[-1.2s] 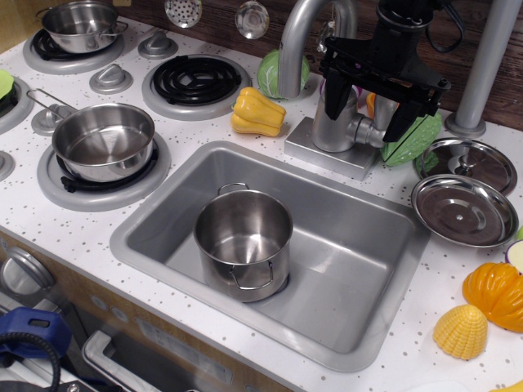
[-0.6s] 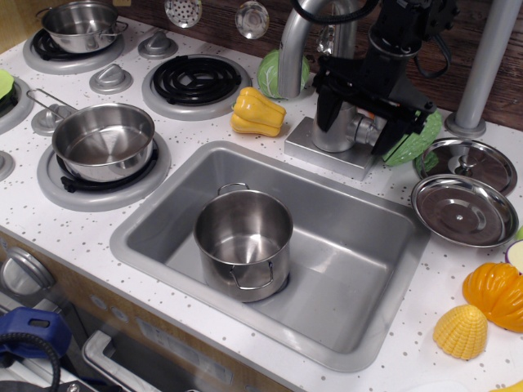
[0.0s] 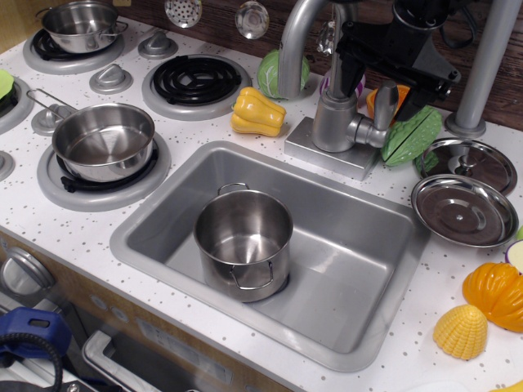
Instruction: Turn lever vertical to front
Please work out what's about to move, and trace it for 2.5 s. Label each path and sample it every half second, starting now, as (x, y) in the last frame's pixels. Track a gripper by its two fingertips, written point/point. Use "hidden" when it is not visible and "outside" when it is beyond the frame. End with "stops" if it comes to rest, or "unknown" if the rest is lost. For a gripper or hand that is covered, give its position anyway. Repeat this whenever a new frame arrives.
gray faucet lever: (382, 113) (382, 114) (378, 123) (374, 132) (371, 142) (368, 150)
black gripper: (346, 98)/(400, 121) (361, 100)/(410, 121) (359, 117)/(398, 133) (356, 133)/(386, 144) (351, 149)/(386, 161) (346, 161)/(389, 176)

